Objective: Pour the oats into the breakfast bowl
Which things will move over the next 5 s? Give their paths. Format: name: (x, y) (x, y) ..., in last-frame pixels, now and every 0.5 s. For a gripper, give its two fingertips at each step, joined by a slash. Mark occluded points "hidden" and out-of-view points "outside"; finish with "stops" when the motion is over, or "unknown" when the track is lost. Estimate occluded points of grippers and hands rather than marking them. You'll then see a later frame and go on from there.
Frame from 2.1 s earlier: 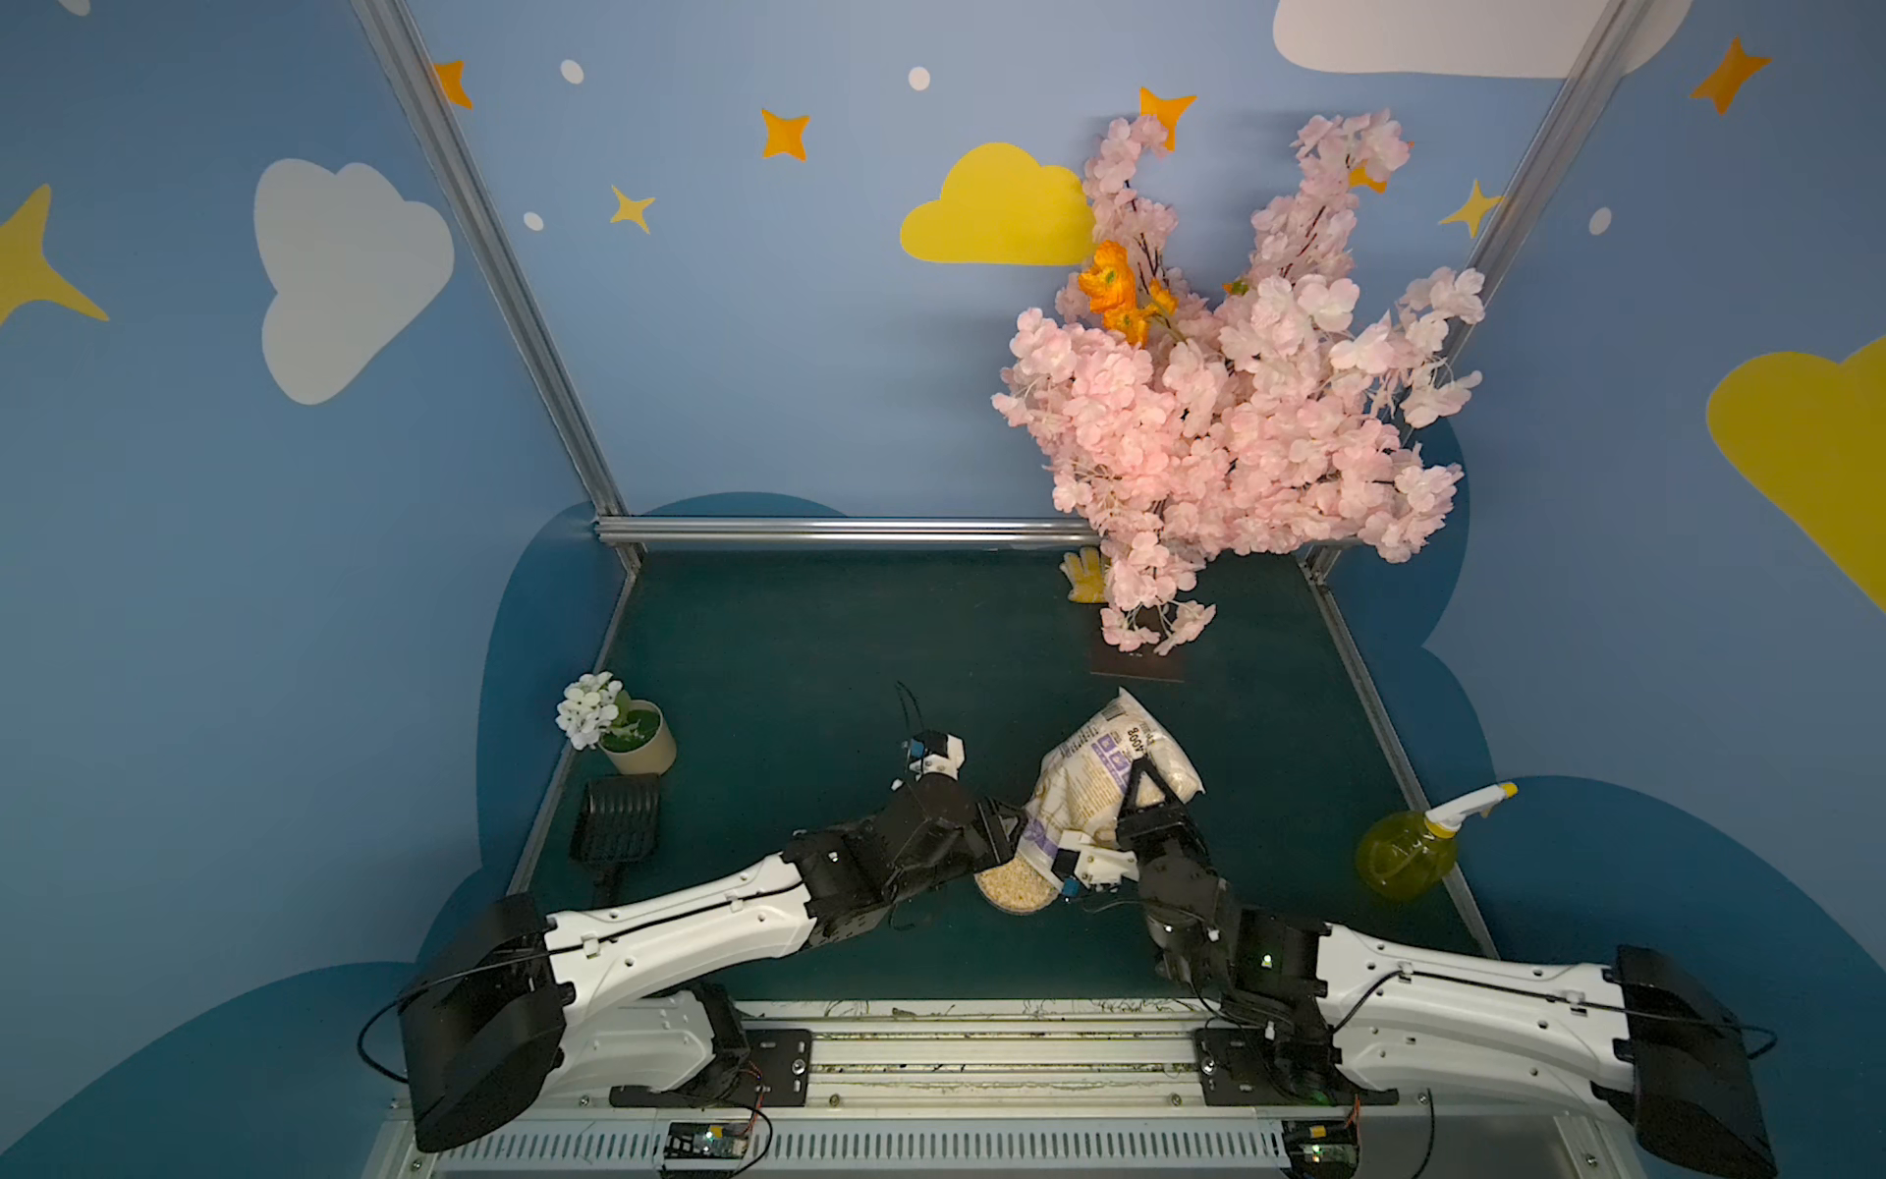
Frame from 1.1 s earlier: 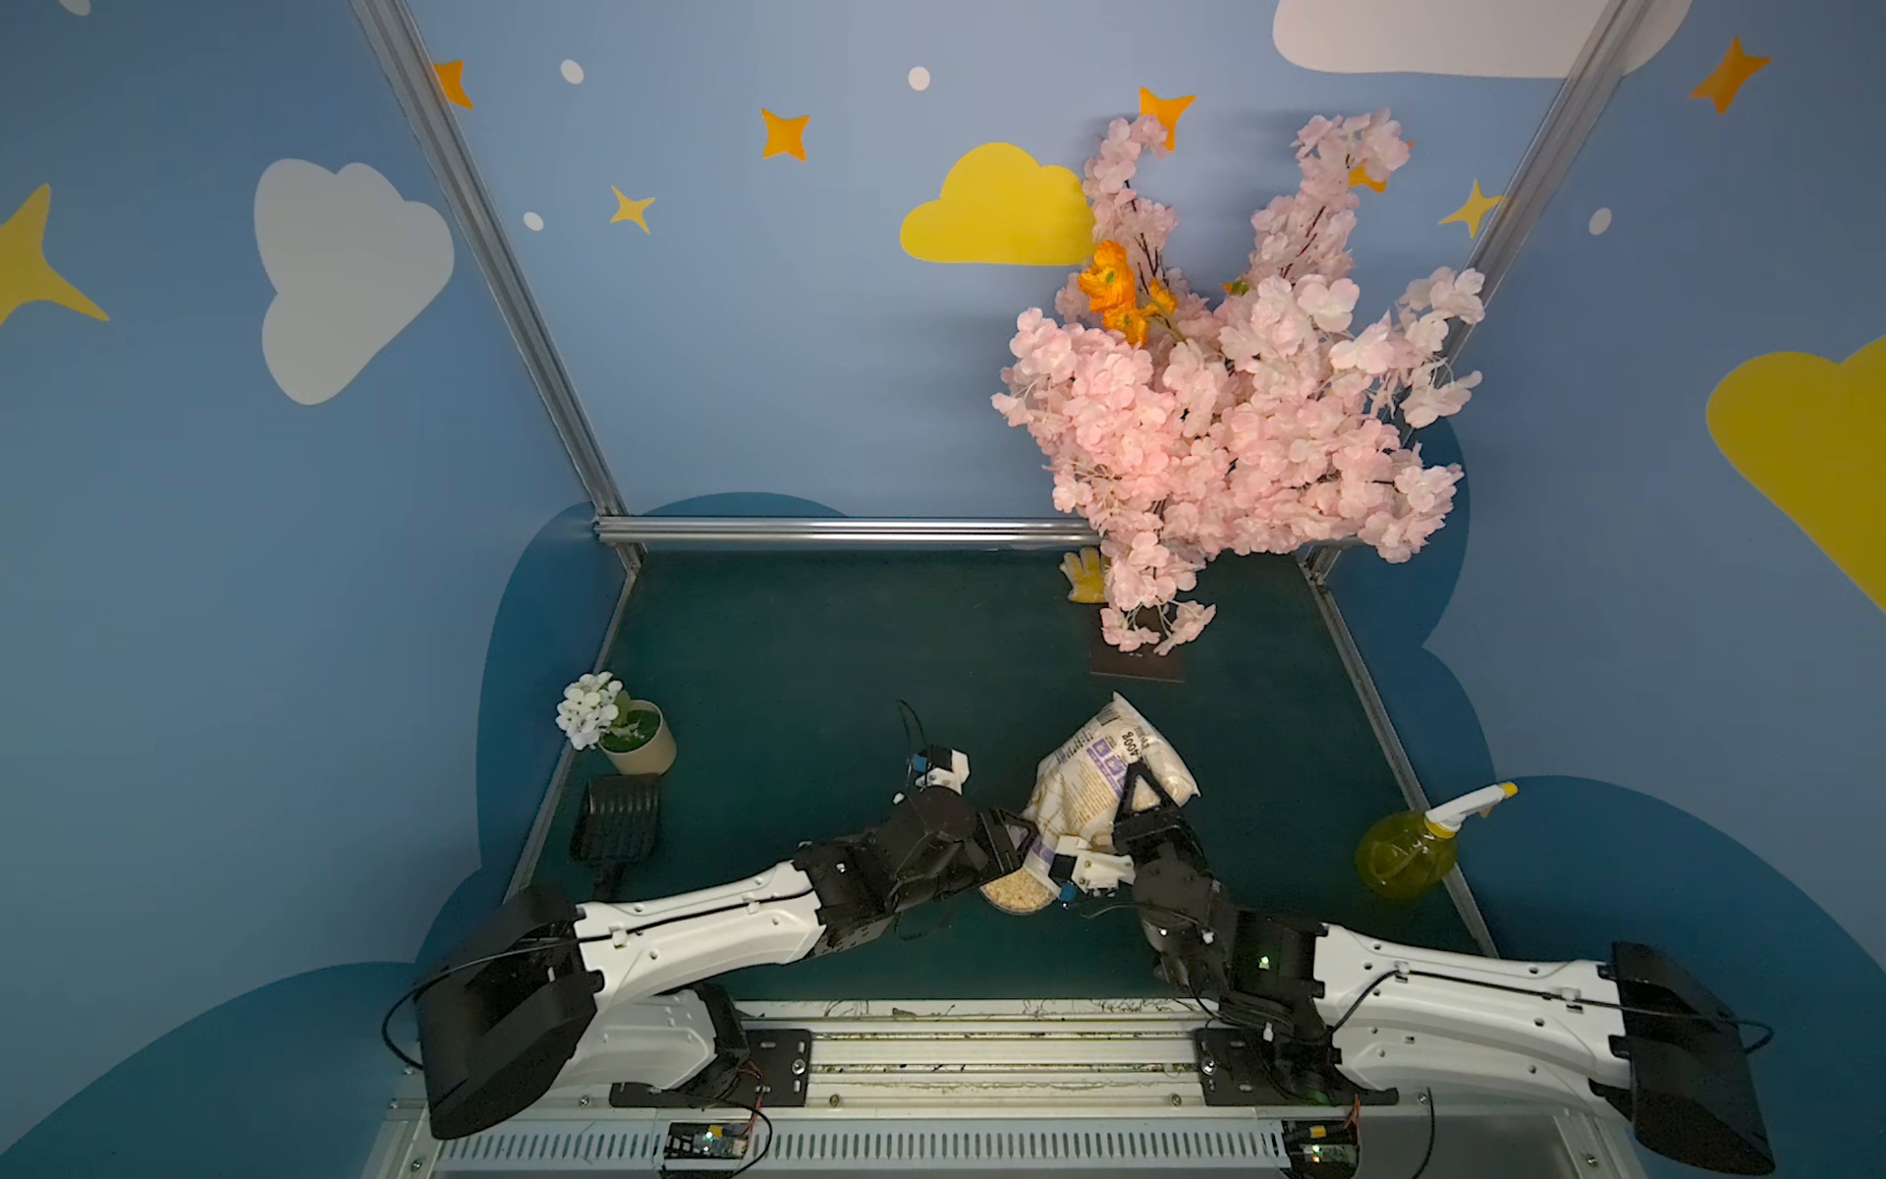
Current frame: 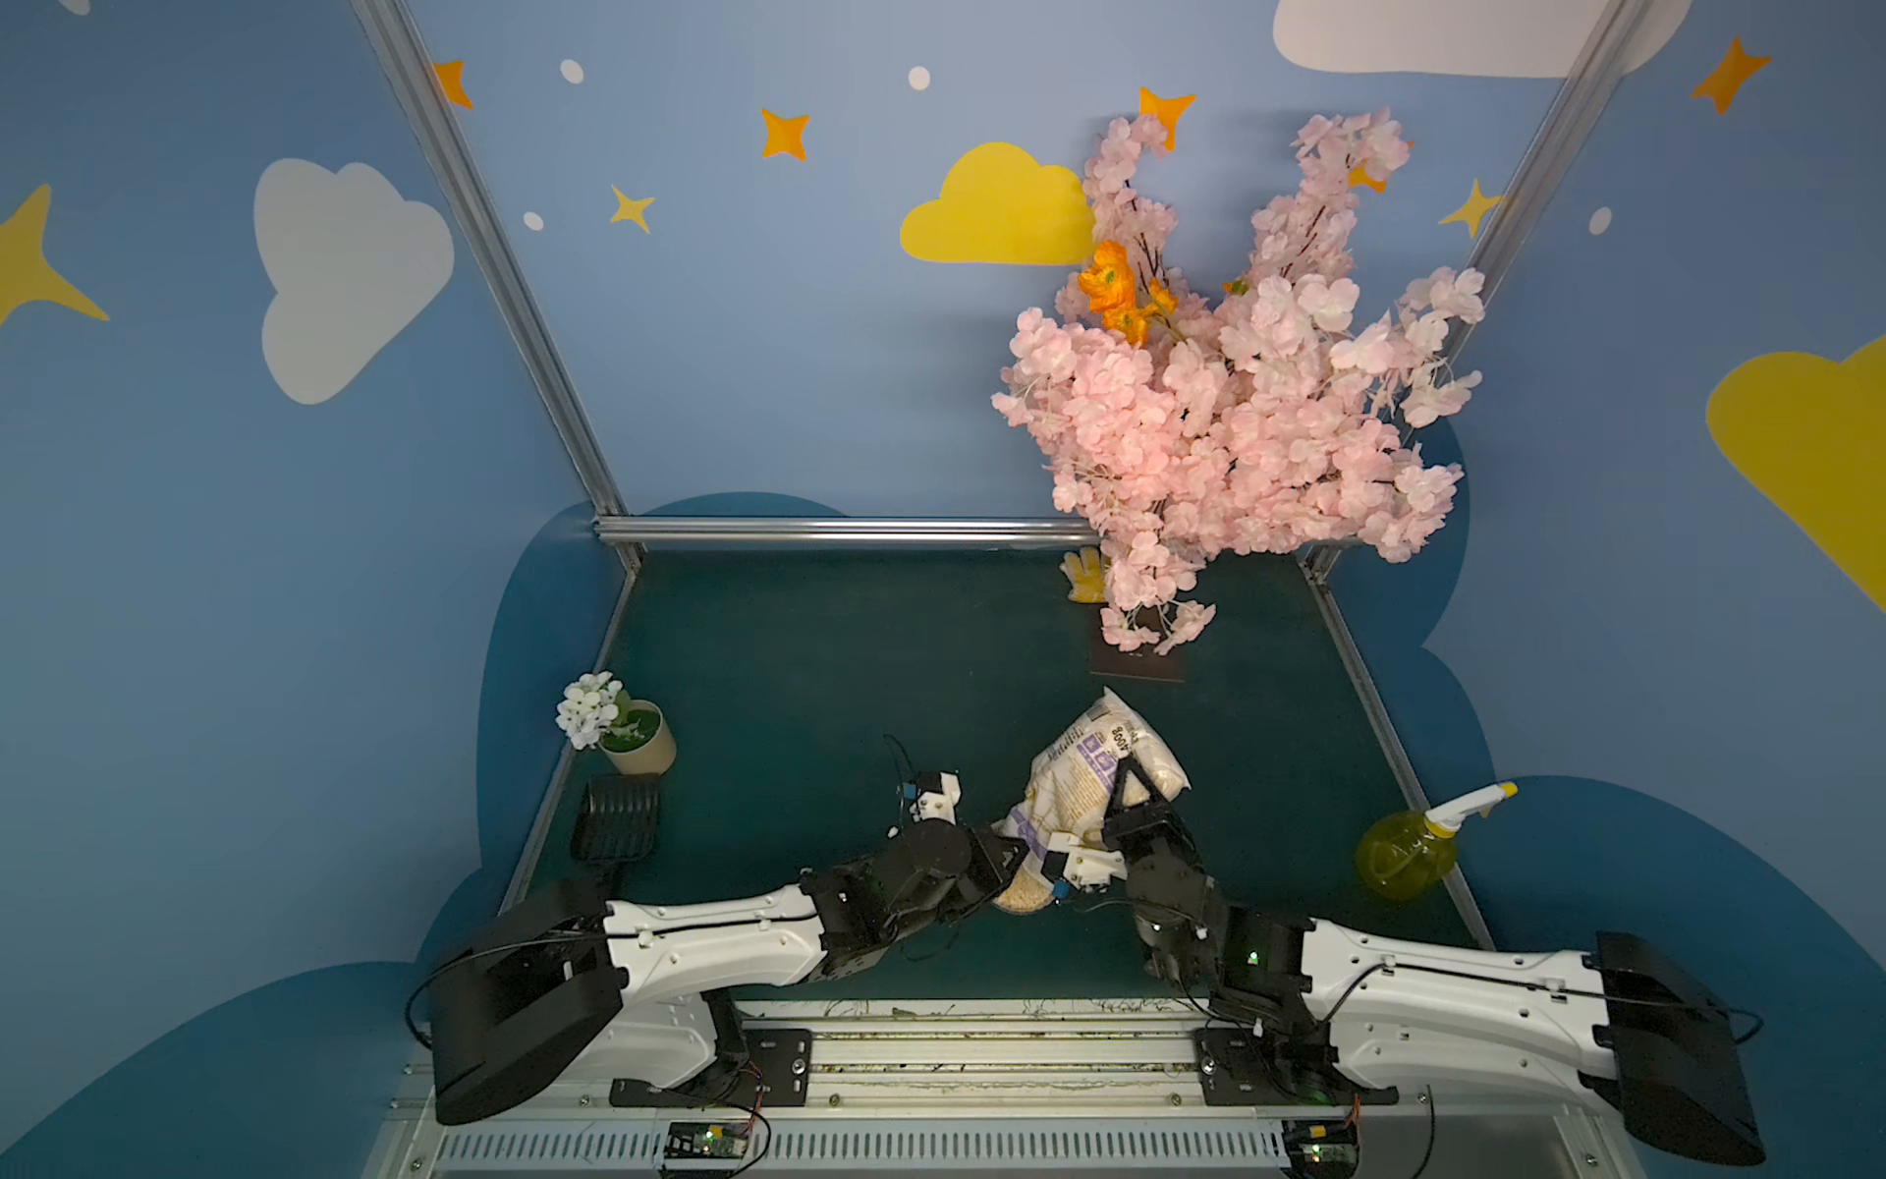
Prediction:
oats bag with purple label: (1096, 775) (1096, 775) (1099, 769) (1096, 766) (1099, 768) (1109, 778) (1114, 790) (1117, 798) (1125, 801) stops
left gripper: (1028, 843)/(1025, 852) (1031, 843)/(1028, 852) (1035, 840)/(1032, 849) (1040, 839)/(1037, 848) (1038, 837)/(1035, 846) (1043, 837)/(1040, 846) (1043, 839)/(1040, 848) (1043, 836)/(1040, 845) (1046, 831)/(1043, 840) (1043, 817)/(1041, 826) (1041, 789)/(1038, 801)
right gripper: (1129, 758)/(1120, 775) (1126, 755)/(1117, 772) (1125, 748)/(1116, 769) (1123, 746)/(1114, 766) (1126, 747)/(1117, 768) (1144, 757)/(1134, 774) (1160, 767)/(1149, 783) (1171, 772)/(1159, 789) (1181, 780)/(1169, 795) stops

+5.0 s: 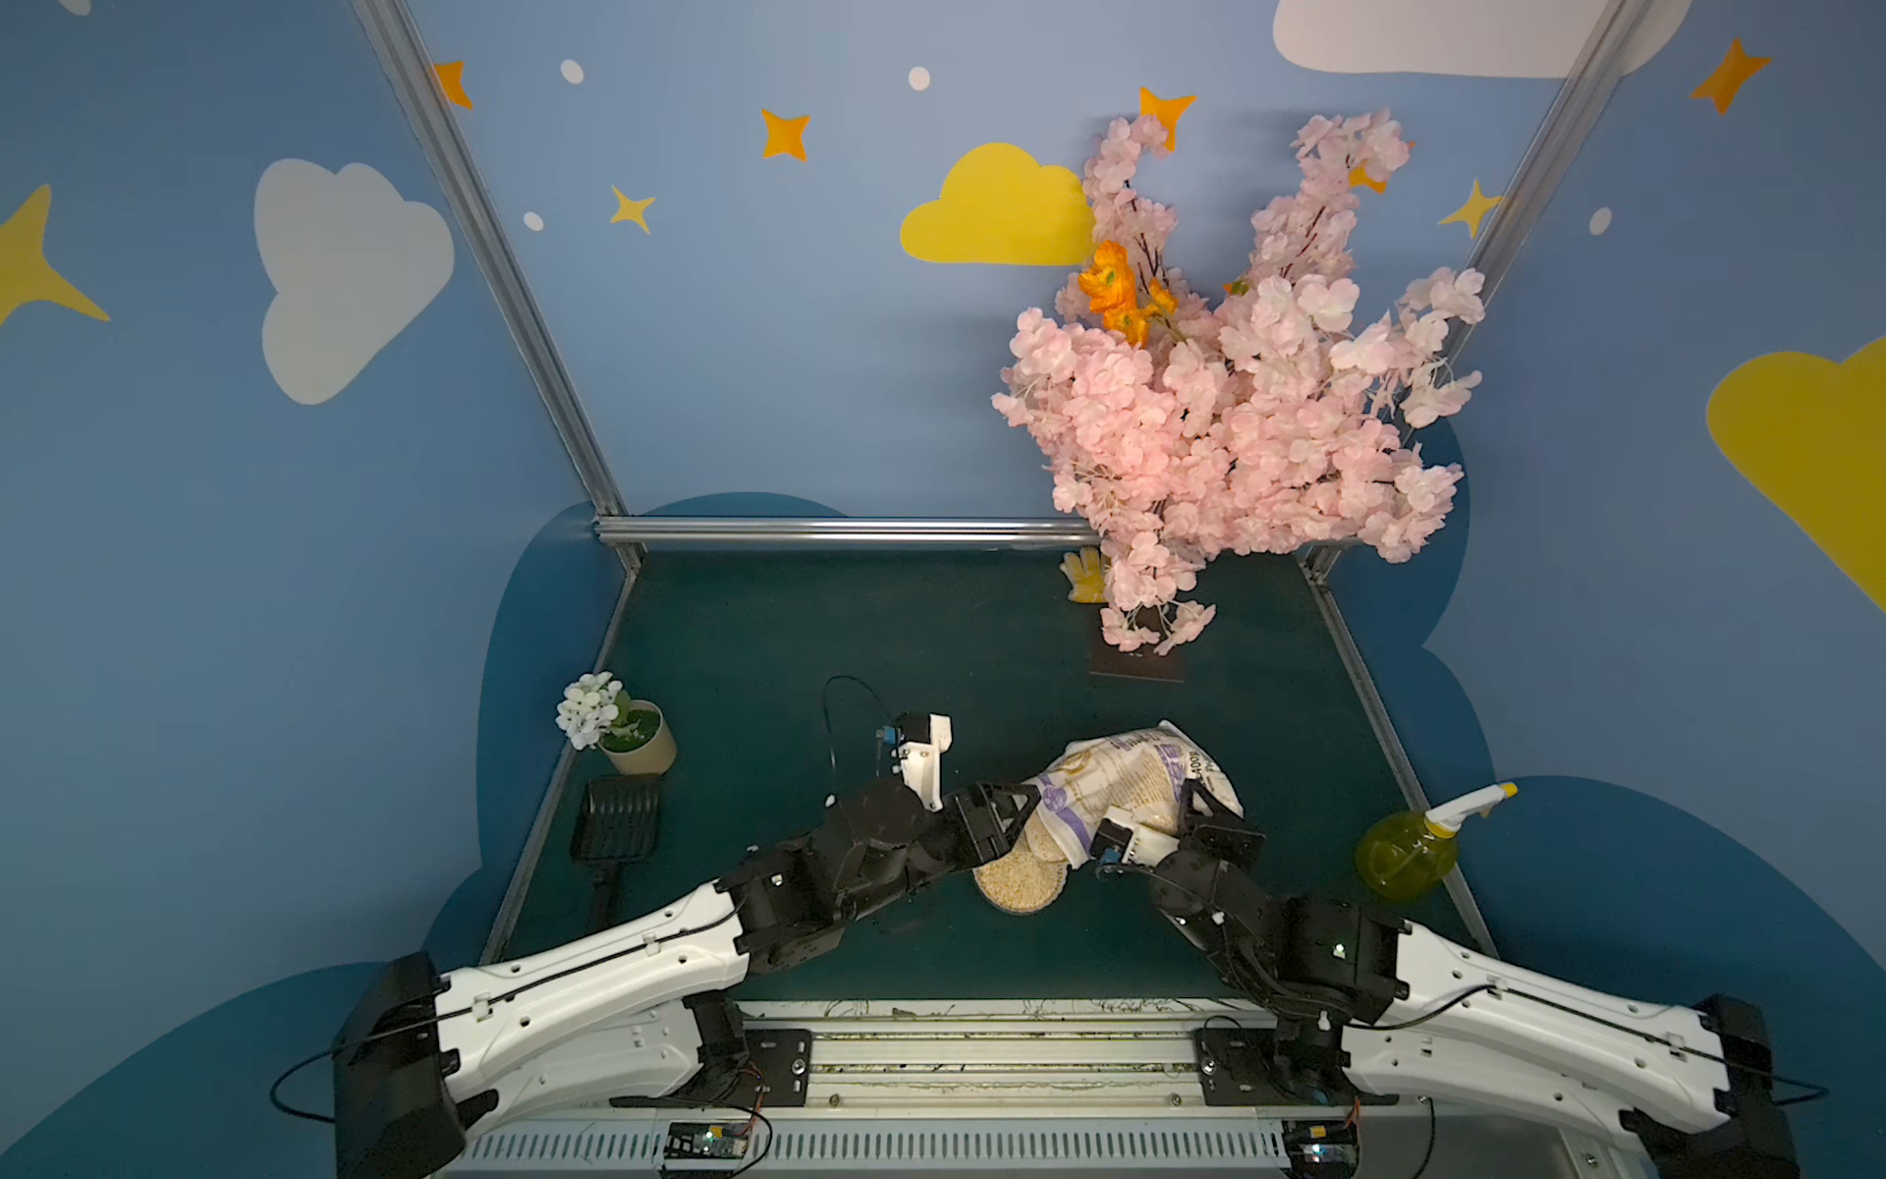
oats bag with purple label: (1135, 796) (1137, 743) (1161, 760) (1160, 787) (1144, 787) (1130, 790) (1129, 794) (1129, 796) (1129, 798) (1129, 806) (1129, 824)
left gripper: (1040, 787)/(1037, 799) (972, 769)/(961, 816) (996, 781)/(984, 828) (1032, 785)/(1017, 829) (1036, 799)/(1022, 846) (1035, 814)/(1015, 862) (1026, 814)/(1006, 864) stops
right gripper: (1190, 781)/(1179, 796) (1208, 755)/(1179, 784) (1164, 811)/(1202, 784) (1157, 837)/(1192, 817) (1138, 835)/(1174, 819) (1109, 832)/(1160, 817) (1121, 807)/(1152, 839) (1139, 785)/(1155, 841) (1133, 791)/(1151, 844) (1115, 793)/(1136, 846) (1131, 798)/(1154, 851)

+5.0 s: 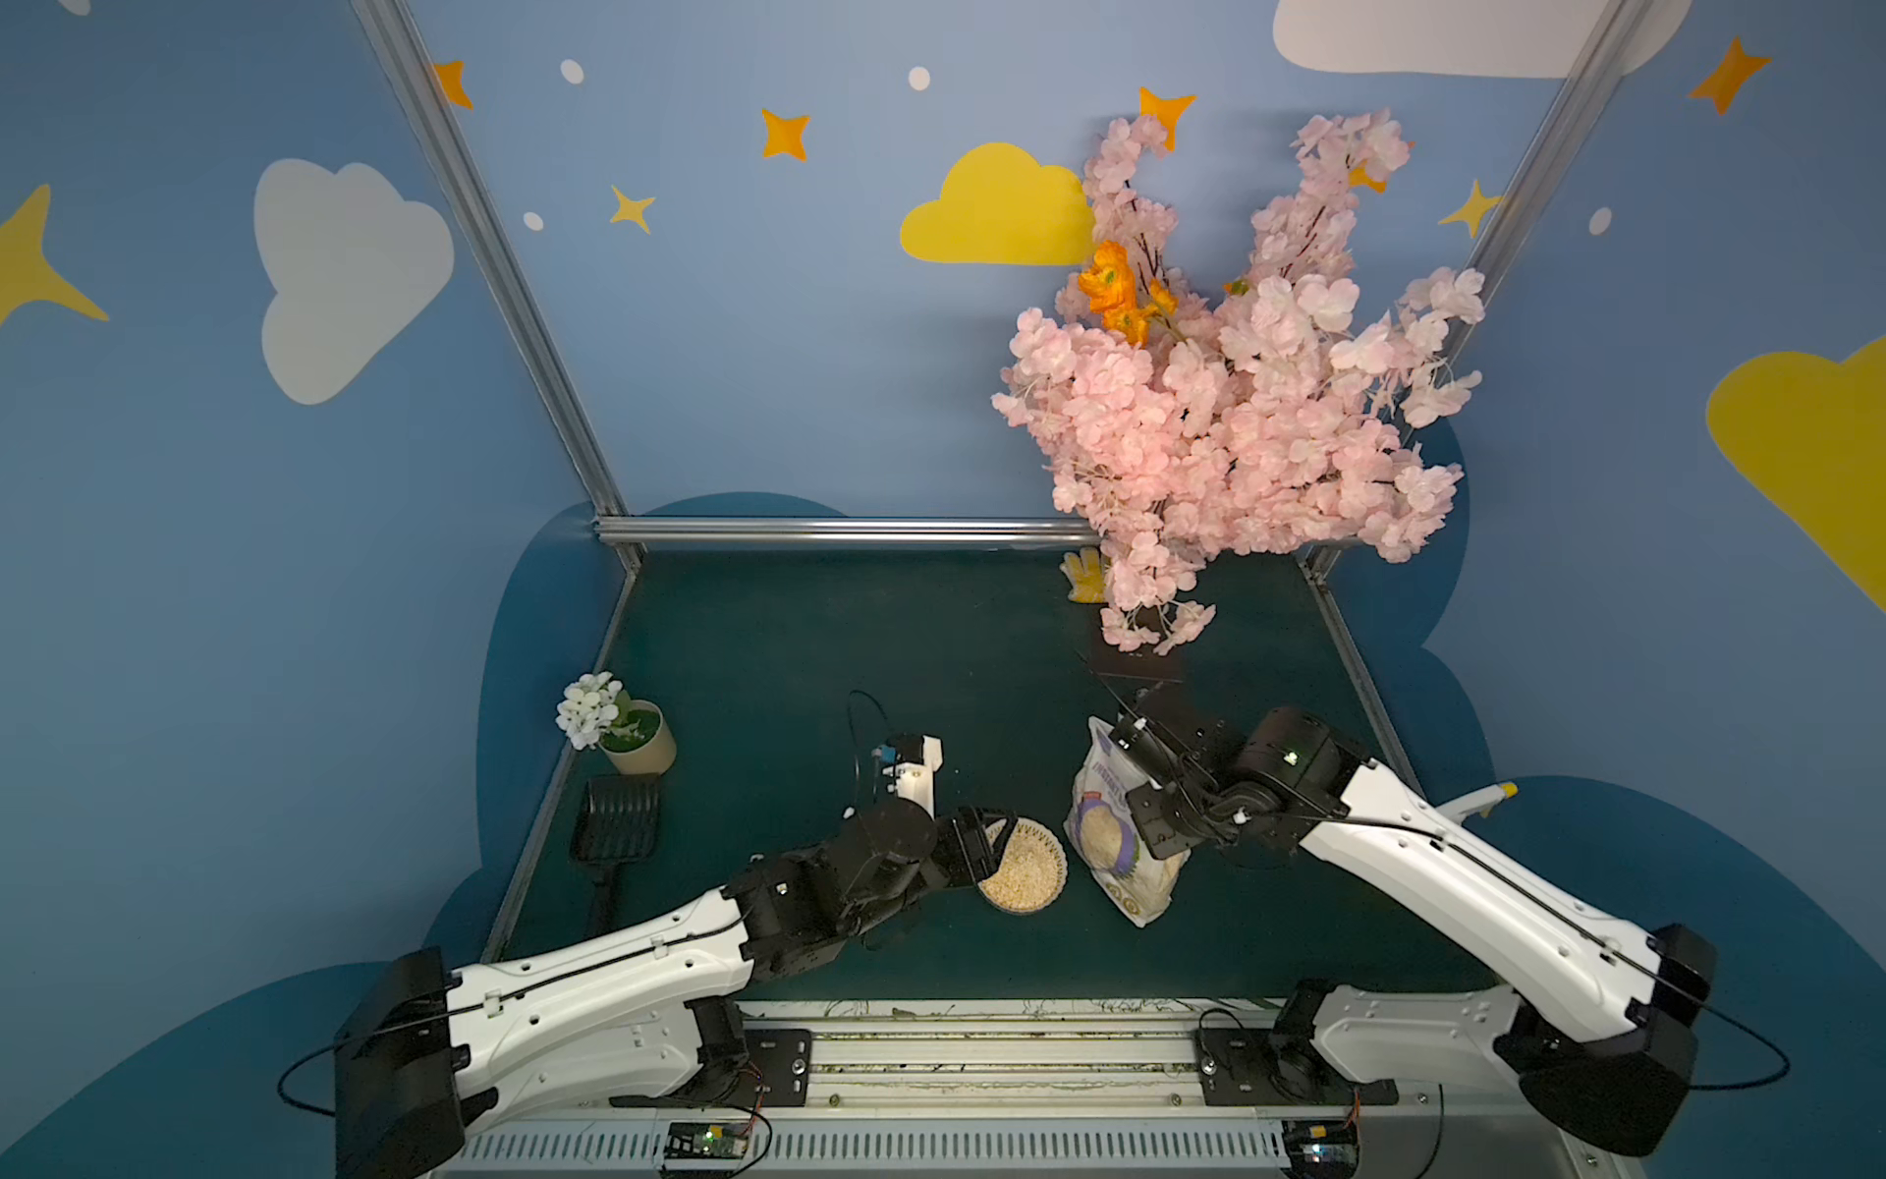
oats bag with purple label: (1129, 822) (1135, 849) (1135, 849) (1133, 849) (1134, 850) (1139, 854) (1150, 861) (1152, 862) stops
left gripper: (1011, 816)/(993, 867) (1023, 822)/(1005, 870) (1056, 837)/(1038, 886) (1093, 852)/(1070, 893) (1111, 856)/(1088, 891) (1121, 850)/(1100, 883) stops
right gripper: (1129, 796)/(1152, 849) (1158, 822)/(1182, 878) (1156, 820)/(1177, 876) (1146, 814)/(1165, 870) (1141, 806)/(1158, 865) (1143, 802)/(1156, 861) (1153, 799)/(1164, 856) (1155, 785)/(1165, 846) (1141, 789)/(1153, 844) (1144, 781)/(1154, 836) (1135, 773)/(1143, 827)

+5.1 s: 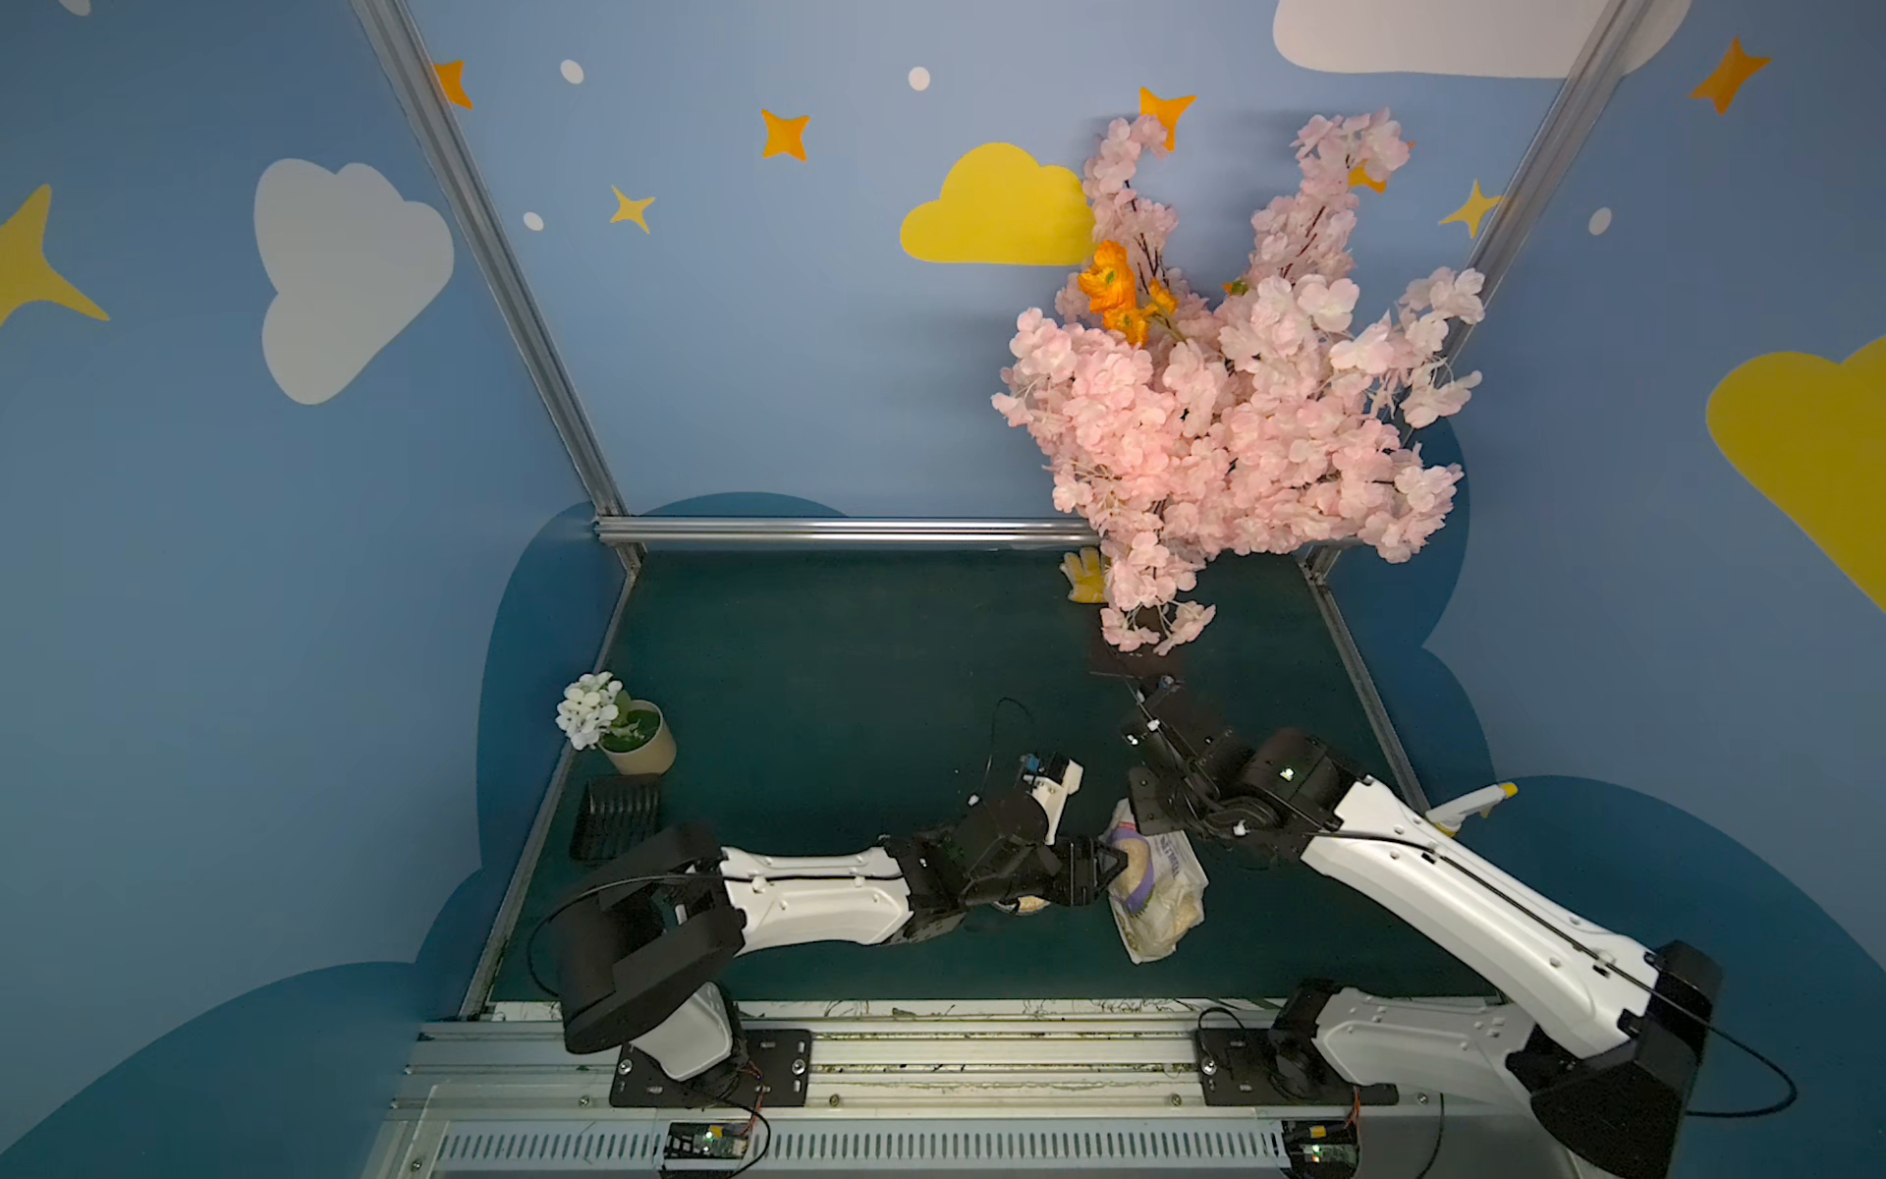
left gripper: (1129, 855)/(1114, 878) (1129, 855)/(1114, 878) (1124, 845)/(1106, 876) (1117, 841)/(1097, 875) (1084, 832)/(1065, 874) (1045, 824)/(1026, 872) (1000, 803)/(982, 853) (878, 719)/(875, 766) (808, 711)/(816, 744) (810, 730)/(814, 762) (817, 746)/(817, 776)
right gripper: (1132, 772)/(1140, 825) (1126, 758)/(1135, 811) (1145, 767)/(1154, 825) (1158, 794)/(1167, 853) (1157, 800)/(1162, 859) (1153, 790)/(1161, 848) (1161, 772)/(1172, 829) (1224, 735)/(1216, 787) (1278, 723)/(1264, 750) (1226, 714)/(1220, 743) (1220, 727)/(1209, 760)

